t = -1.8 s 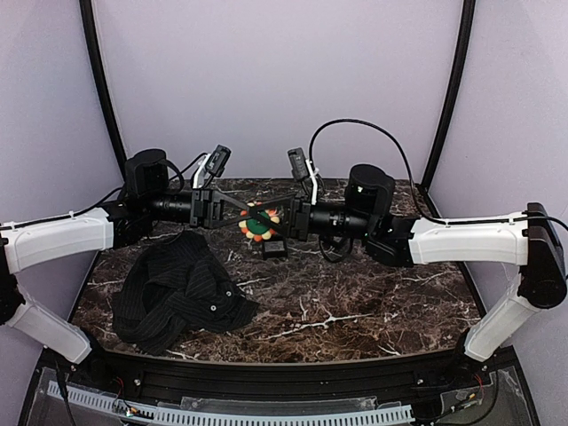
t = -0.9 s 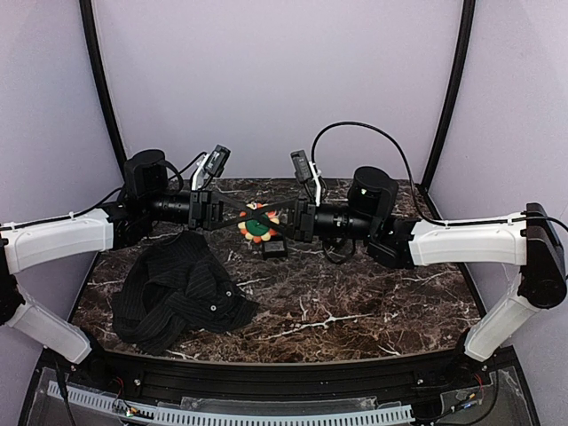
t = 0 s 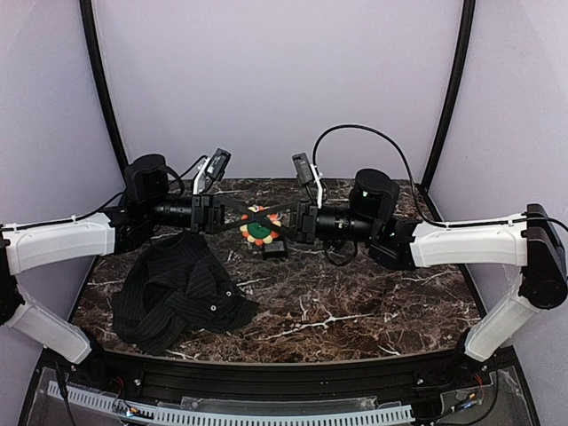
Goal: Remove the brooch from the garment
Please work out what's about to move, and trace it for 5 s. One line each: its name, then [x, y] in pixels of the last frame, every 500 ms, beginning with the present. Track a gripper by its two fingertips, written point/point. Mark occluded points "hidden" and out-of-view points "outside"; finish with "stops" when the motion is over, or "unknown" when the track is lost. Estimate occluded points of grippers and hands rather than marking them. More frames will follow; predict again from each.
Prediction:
flower brooch with green centre: [260, 225] [259, 229] [258, 232] [261, 235] [265, 238] [265, 237] stops
left gripper: [257, 216]/[257, 218] [257, 219]/[257, 221] [256, 222]/[256, 224] [259, 225]/[259, 227] [263, 228]/[263, 230] [264, 226]/[264, 229] [264, 226]/[264, 228] stops
right gripper: [254, 214]/[255, 217] [255, 217]/[256, 220] [256, 221]/[256, 223] [261, 223]/[262, 223] [267, 226]/[269, 223] [264, 234]/[276, 225] [262, 236]/[274, 229] [261, 236]/[272, 231] [261, 235]/[269, 231] [262, 233]/[265, 232] [262, 232]/[264, 233]

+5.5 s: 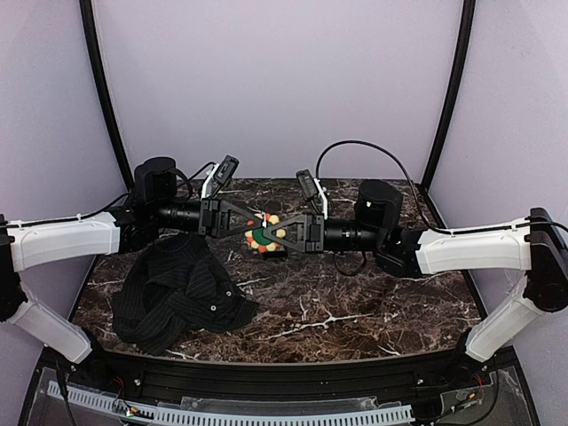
flower brooch with green centre: [264, 233] [264, 234] [265, 237] [265, 241] [266, 245] [268, 252] [270, 258] [271, 256] [271, 252] stops
left gripper: [263, 222]/[263, 225] [263, 224]/[263, 226] [263, 227]/[263, 230] [263, 231]/[263, 234] [264, 236]/[264, 238] [267, 242]/[266, 245] [270, 249]/[269, 251] [269, 246]/[269, 249] [269, 241]/[268, 244] stops
right gripper: [263, 232]/[264, 233] [263, 232]/[264, 234] [263, 235]/[264, 237] [263, 240]/[264, 242] [263, 245]/[264, 246] [266, 251]/[267, 252] [269, 257]/[270, 258] [273, 250]/[275, 250] [278, 239]/[283, 237] [271, 237]/[276, 235] [268, 240]/[271, 239]

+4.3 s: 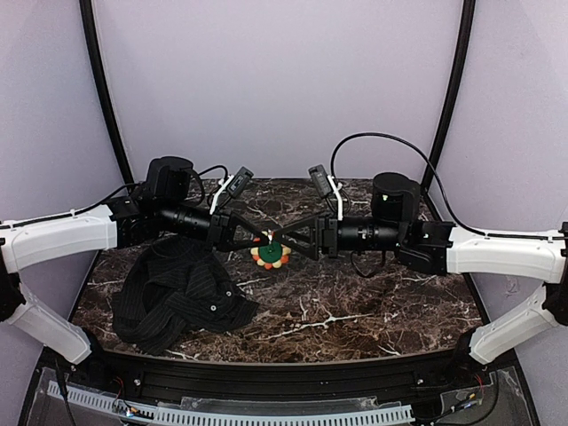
right gripper: [272, 236]/[279, 233] [270, 239]/[273, 237] [267, 241]/[269, 241] [268, 240]/[269, 241] [268, 240]/[270, 241] [270, 239]/[272, 240] [271, 238]/[273, 239] [272, 238]/[274, 239] [272, 240]/[274, 241] [272, 242]/[273, 243] [269, 244]/[271, 246]

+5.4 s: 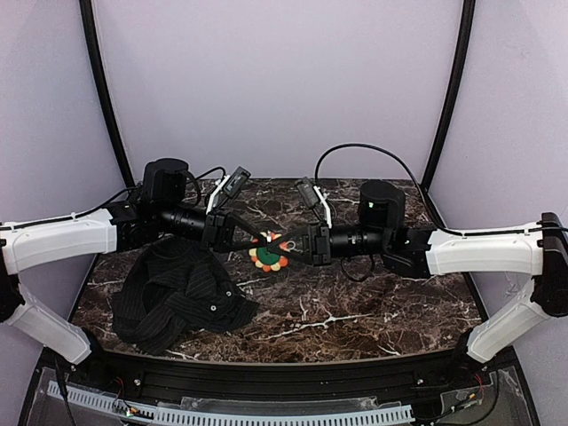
flower brooch with green centre: [269, 252] [271, 245] [273, 237] [271, 203] [267, 174] [267, 179] [268, 198] [267, 208] [263, 211] stops
left gripper: [267, 241]/[266, 244] [269, 232]/[268, 235] [270, 223]/[270, 225] [268, 189]/[268, 191] [264, 160]/[264, 162] [264, 164]/[264, 167] [266, 183]/[266, 186] [265, 193]/[265, 196] [262, 196]/[262, 199] [260, 199]/[260, 201] [261, 201]/[261, 203]
right gripper: [267, 246]/[269, 248] [282, 234]/[285, 233] [297, 222]/[301, 217] [312, 209]/[317, 198] [315, 207]/[322, 189] [305, 207]/[313, 189] [289, 209]/[298, 192] [276, 211]/[287, 195] [264, 213]/[277, 199] [257, 214]/[270, 201] [258, 210]/[266, 202]

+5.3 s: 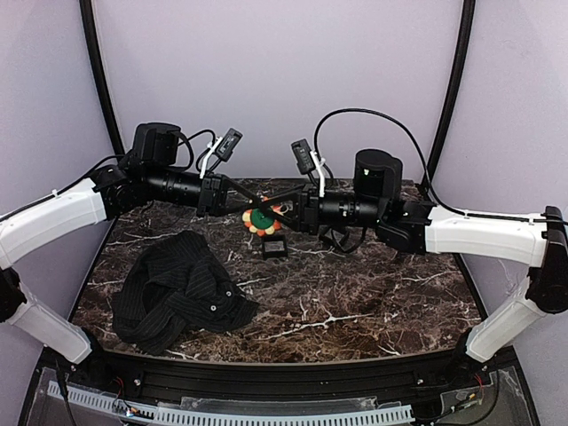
flower brooch with green centre: [262, 217] [262, 220] [262, 223] [262, 225] [262, 226] [261, 227] [261, 227] [260, 229] [259, 231] stops
left gripper: [261, 202]/[261, 205] [261, 205]/[261, 208] [262, 208]/[261, 211] [262, 210]/[261, 212] [262, 211]/[261, 214] [261, 212]/[260, 214] [261, 212]/[260, 215] [261, 214]/[260, 217] stops
right gripper: [258, 207]/[264, 202] [259, 210]/[263, 209] [260, 212]/[262, 214] [260, 214]/[262, 216] [260, 216]/[262, 217] [259, 216]/[261, 218] [259, 217]/[261, 218] [258, 219]/[260, 221] stops

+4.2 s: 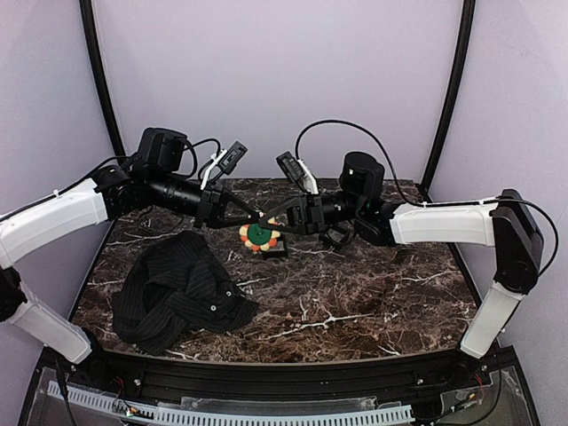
flower brooch with green centre: [260, 232] [261, 233] [262, 235] [266, 236] [257, 223] [255, 220] [256, 219] stops
left gripper: [260, 217]/[259, 219] [261, 217]/[260, 220] [262, 218]/[261, 221] [263, 218]/[262, 221] [255, 207]/[254, 210] [254, 204]/[254, 207] [254, 205]/[254, 207] [255, 207]/[255, 210] [257, 209]/[257, 212] stops
right gripper: [258, 222]/[260, 224] [259, 223]/[260, 225] [259, 224]/[261, 225] [261, 223]/[262, 225] [264, 212]/[266, 206] [258, 218]/[263, 211] [256, 217]/[260, 214] [255, 214]/[257, 214] [257, 212]/[258, 214] [259, 213]/[260, 215] [261, 217]/[266, 212]

